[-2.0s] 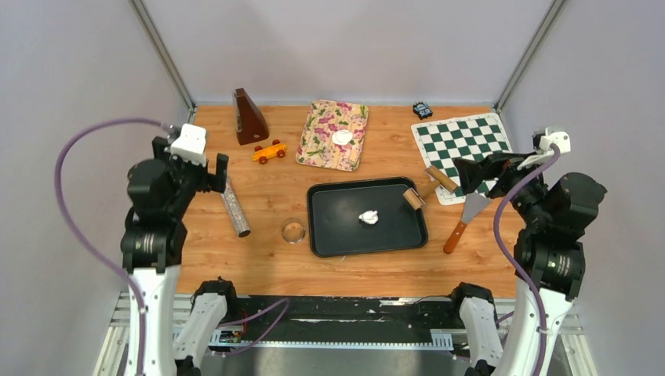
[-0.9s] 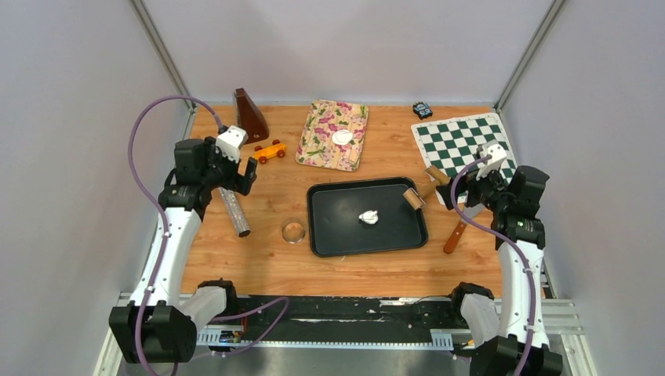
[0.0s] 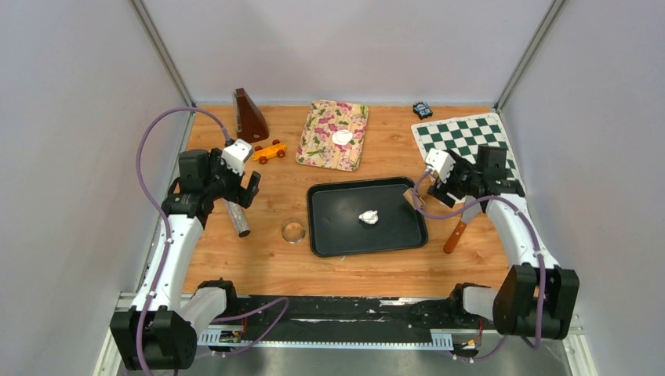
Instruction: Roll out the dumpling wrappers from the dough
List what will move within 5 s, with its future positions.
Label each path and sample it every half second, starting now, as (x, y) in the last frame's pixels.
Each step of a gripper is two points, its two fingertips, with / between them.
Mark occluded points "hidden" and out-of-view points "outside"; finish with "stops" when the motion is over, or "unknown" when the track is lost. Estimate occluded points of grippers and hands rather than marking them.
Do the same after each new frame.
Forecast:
wooden dough roller: (429, 189) (429, 189) (429, 189) (428, 187) (410, 156) (396, 155) stops
robot's left gripper: (233, 175)/(257, 189) (233, 175)/(257, 189) (233, 176)/(257, 190) (233, 177)/(257, 191) (252, 143)/(272, 161) (333, 132)/(334, 138) (374, 165)/(368, 168) (385, 171)/(377, 173) (385, 172)/(380, 171) (373, 163)/(372, 162) (371, 165)/(370, 164)
robot's right gripper: (433, 192)/(445, 169) (437, 190)/(437, 169) (428, 194)/(424, 177) (422, 193)/(421, 187) (401, 144)/(403, 136) (386, 152)/(386, 145) (386, 160)/(385, 152) (386, 157)/(385, 150) (387, 155)/(387, 148) (388, 156)/(389, 148) (385, 164)/(385, 153)

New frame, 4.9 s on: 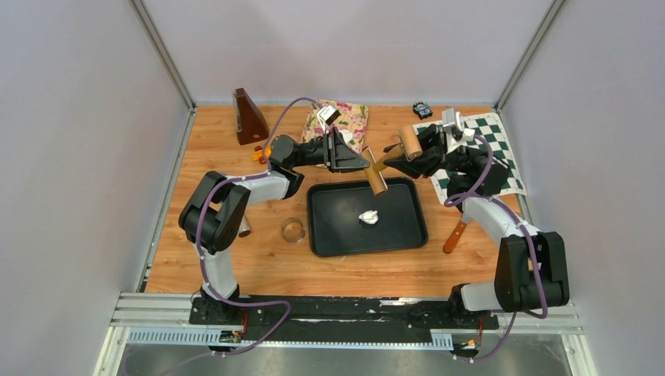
wooden dough roller: (393, 158) (397, 163) (390, 169) (374, 175) (358, 181) (356, 178) (355, 174) (355, 171) (356, 171) (363, 182) (374, 201)
robot's left gripper: (371, 165)/(370, 164) (369, 165)/(367, 166) (367, 165)/(366, 165) (368, 167)/(367, 166) (369, 170)/(369, 169) (366, 175)/(367, 174) (355, 168)/(357, 166) (353, 167)/(355, 165) (355, 171)/(357, 169) (332, 162)/(342, 154) (292, 159)/(309, 162)
robot's right gripper: (385, 159)/(385, 150) (385, 175)/(383, 158) (388, 173)/(386, 154) (379, 179)/(376, 164) (377, 181)/(373, 164) (373, 187)/(369, 163) (363, 184)/(362, 161) (352, 177)/(355, 156) (346, 175)/(348, 161) (359, 164)/(361, 158) (364, 197)/(365, 192)

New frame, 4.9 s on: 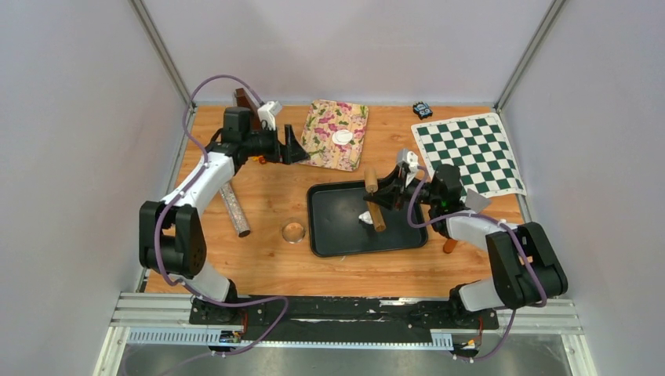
wooden dough roller: (374, 200) (372, 206) (369, 205) (370, 203) (357, 205) (358, 203) (370, 192) stops
robot's left gripper: (292, 153)/(309, 156) (304, 175)/(321, 185) (306, 182)/(323, 192) (315, 192)/(323, 198) (320, 206)/(321, 206) stops
robot's right gripper: (364, 195)/(365, 189) (362, 199)/(363, 194) (359, 198)/(361, 193) (362, 194)/(364, 188) (343, 200)/(345, 195) (351, 197)/(353, 192) (362, 180)/(366, 176) (366, 178)/(371, 174) (357, 184)/(361, 179) stops

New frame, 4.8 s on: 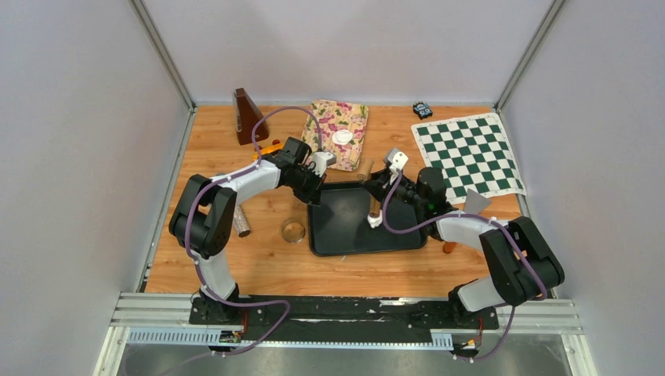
wooden dough roller: (370, 189) (366, 194) (363, 199) (362, 204) (365, 206) (361, 206) (353, 218) (343, 219) (351, 209) (352, 213) (342, 227)
white dough piece: (375, 220) (374, 223) (372, 225) (371, 226) (371, 227) (371, 228) (368, 231) (362, 231) (363, 229) (364, 230) hidden
robot's right gripper: (360, 182)/(363, 177) (353, 196)/(356, 191) (342, 198)/(345, 193) (351, 201)/(353, 195) (356, 204)/(358, 198) (346, 205)/(348, 198) (342, 218)/(344, 211) (330, 220)/(332, 213) (345, 205)/(347, 199) (341, 214)/(343, 208) (327, 232)/(327, 225)

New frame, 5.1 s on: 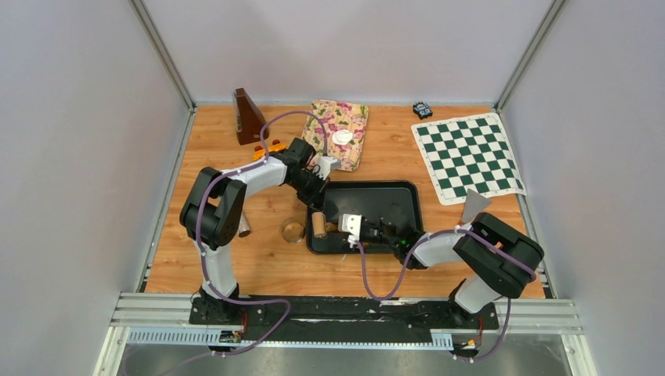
wooden dough roller: (339, 227) (353, 221) (338, 222) (336, 224) (339, 223) (347, 218) (355, 212) (357, 213) (356, 215) (342, 222) (342, 231)
robot's right gripper: (327, 230)/(328, 222) (341, 222)/(342, 215) (325, 222)/(327, 216) (335, 222)/(336, 216) (333, 218)/(334, 211) (328, 220)/(329, 213) (341, 211)/(343, 205) (328, 217)/(329, 210) (343, 216)/(345, 209) (328, 226)/(328, 219) (329, 239)/(327, 233)

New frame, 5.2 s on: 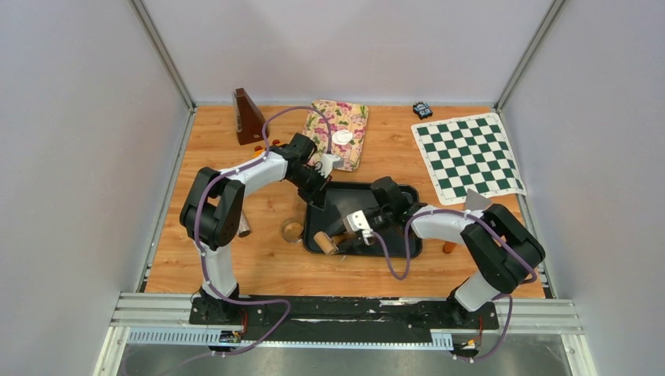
wooden dough roller: (343, 236) (354, 229) (352, 202) (349, 238) (348, 238) (351, 228) (350, 223) (348, 235) (350, 236) (354, 229) (357, 223)
robot's right gripper: (334, 244)/(332, 238) (349, 236)/(347, 230) (347, 209)/(345, 202) (346, 248)/(342, 242) (344, 251)/(341, 244) (348, 238)/(345, 231) (345, 229)/(343, 222) (345, 247)/(342, 240) (347, 245)/(344, 238) (352, 235)/(349, 228) (353, 229)/(351, 223)

